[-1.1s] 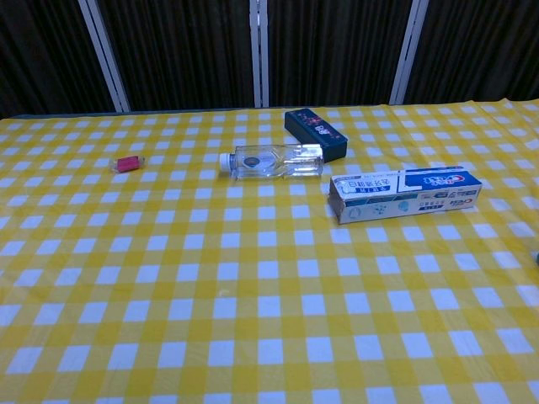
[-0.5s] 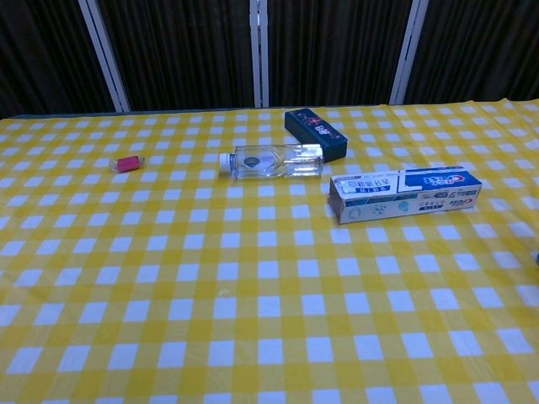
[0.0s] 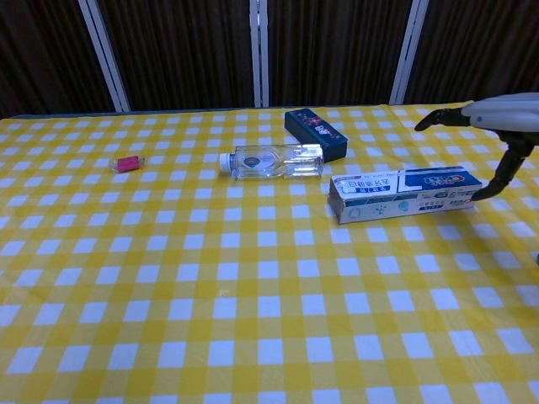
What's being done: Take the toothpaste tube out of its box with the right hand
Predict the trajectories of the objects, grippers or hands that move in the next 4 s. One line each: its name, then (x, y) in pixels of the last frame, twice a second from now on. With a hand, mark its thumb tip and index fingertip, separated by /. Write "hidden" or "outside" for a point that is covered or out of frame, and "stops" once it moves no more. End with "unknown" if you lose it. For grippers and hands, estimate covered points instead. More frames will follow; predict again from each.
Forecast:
white and blue toothpaste box: (405, 194) (406, 194) (412, 189) (412, 158) (387, 93) (367, 29) (398, 42) (392, 157) (373, 210)
blue and white toothpaste tube: hidden hidden hidden hidden hidden (249, 212) (224, 324) (240, 337) (242, 337)
right robot hand: (472, 199)/(415, 129) (425, 198)/(386, 153) (425, 195)/(399, 166) (429, 162)/(399, 130) outside outside (433, 28)/(391, 20) (424, 150)/(378, 102) (489, 128)/(428, 56)

